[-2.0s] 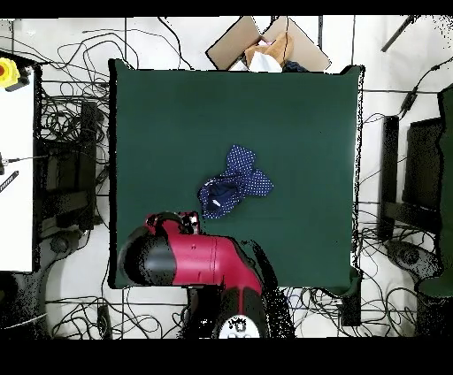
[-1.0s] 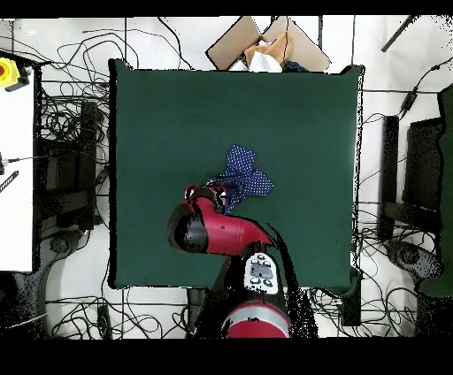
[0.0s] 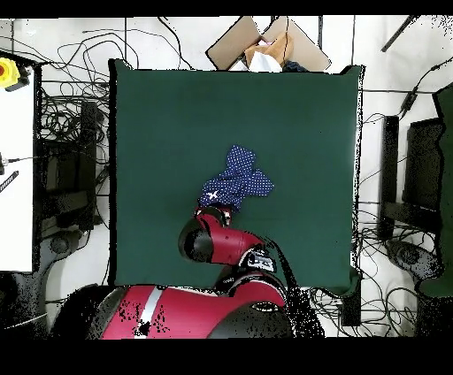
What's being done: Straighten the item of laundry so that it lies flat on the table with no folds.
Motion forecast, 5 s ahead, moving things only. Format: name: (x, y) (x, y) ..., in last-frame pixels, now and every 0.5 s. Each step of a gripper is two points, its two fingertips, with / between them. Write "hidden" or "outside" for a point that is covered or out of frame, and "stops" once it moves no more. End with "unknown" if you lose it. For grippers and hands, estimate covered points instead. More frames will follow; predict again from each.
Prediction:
blue polka-dot pants: (234, 184) (233, 184) (231, 188) (231, 196) (233, 205) (232, 210) stops
gripper: (213, 207)/(224, 207) (217, 207)/(217, 207) (212, 214)/(212, 214) (219, 231)/(219, 231) (230, 241)/(230, 241) (229, 246)/(229, 246) (224, 247)/(233, 246) (209, 284)/(221, 283) (200, 296)/(213, 294) (194, 256)/(207, 255) (192, 235)/(205, 236)

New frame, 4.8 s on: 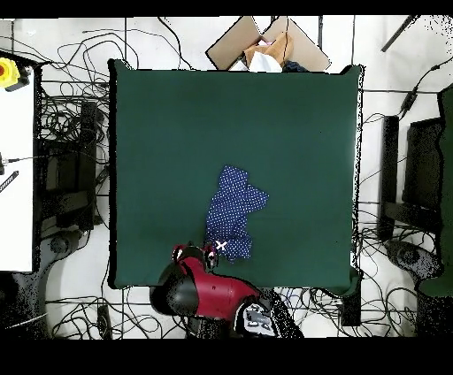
gripper: (193, 241)/(206, 242) (194, 224)/(207, 225) (200, 204)/(212, 205) (211, 185)/(223, 187) (215, 179)/(227, 181) (219, 178)/(219, 178) (214, 179)/(214, 179) (187, 180)/(187, 180) (165, 185)/(165, 185) (157, 191)/(170, 191) (179, 181)/(192, 182)

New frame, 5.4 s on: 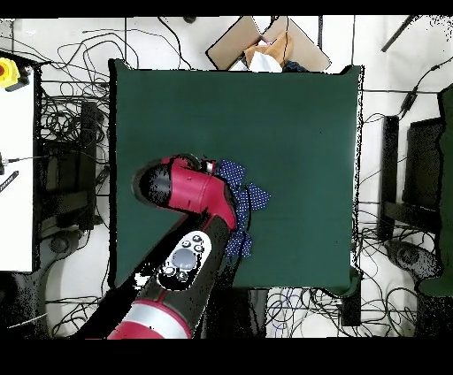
blue polka-dot pants: (232, 209) (232, 209) (232, 209) (232, 209) (232, 209) (232, 208) (232, 207) (230, 204) (221, 196) (213, 189) (213, 188)
gripper: (204, 158)/(217, 160) (223, 158)/(235, 161) (233, 168)/(245, 171) (233, 166)/(244, 169) (232, 166)/(234, 167) (229, 165)/(229, 165) (228, 162)/(228, 162) (220, 159)/(220, 159) (198, 151)/(198, 151) (183, 141)/(183, 141) (181, 140)/(193, 141)

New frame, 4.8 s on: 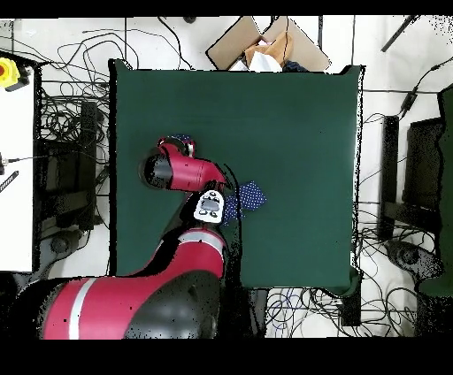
gripper: (182, 140)/(186, 140) (180, 146)/(192, 147) (185, 163)/(198, 165) (207, 173)/(219, 175) (218, 192)/(230, 194) (231, 196)/(243, 198) (243, 188)/(255, 191) (249, 190)/(260, 193) (248, 194)/(259, 197) (246, 194)/(256, 197) (249, 195)/(249, 195)

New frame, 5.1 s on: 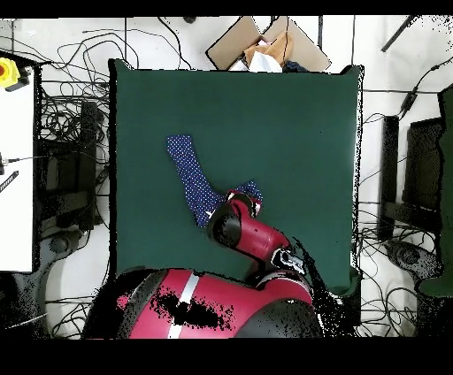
blue polka-dot pants: (213, 188) (213, 188) (214, 187) (214, 183) (217, 180) stops
gripper: (249, 194)/(249, 194) (249, 192)/(249, 192) (248, 177)/(248, 177) (248, 161)/(248, 161) (251, 145)/(251, 145) (250, 138)/(254, 138) (244, 148)/(256, 149) (235, 158)/(247, 160) (214, 168)/(226, 169) (198, 180)/(210, 180) (189, 191)/(201, 189)

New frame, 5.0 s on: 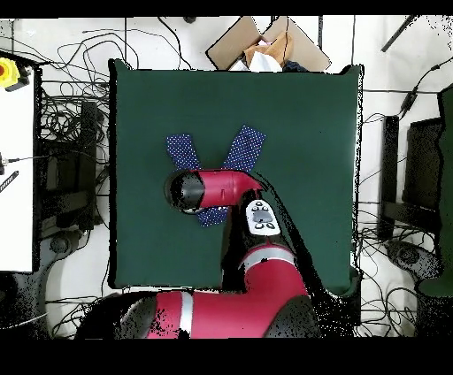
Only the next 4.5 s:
blue polka-dot pants: (218, 177) (218, 177) (218, 177) (218, 177) (217, 180) (220, 195) (224, 212) (226, 219) stops
gripper: (189, 191)/(201, 189) (189, 200)/(201, 198) (205, 206)/(217, 204) (216, 203)/(228, 201) (214, 210)/(226, 208) (219, 226)/(230, 225) (224, 249)/(236, 248) (224, 251)/(235, 250) (218, 247)/(230, 246) (219, 234)/(232, 233)

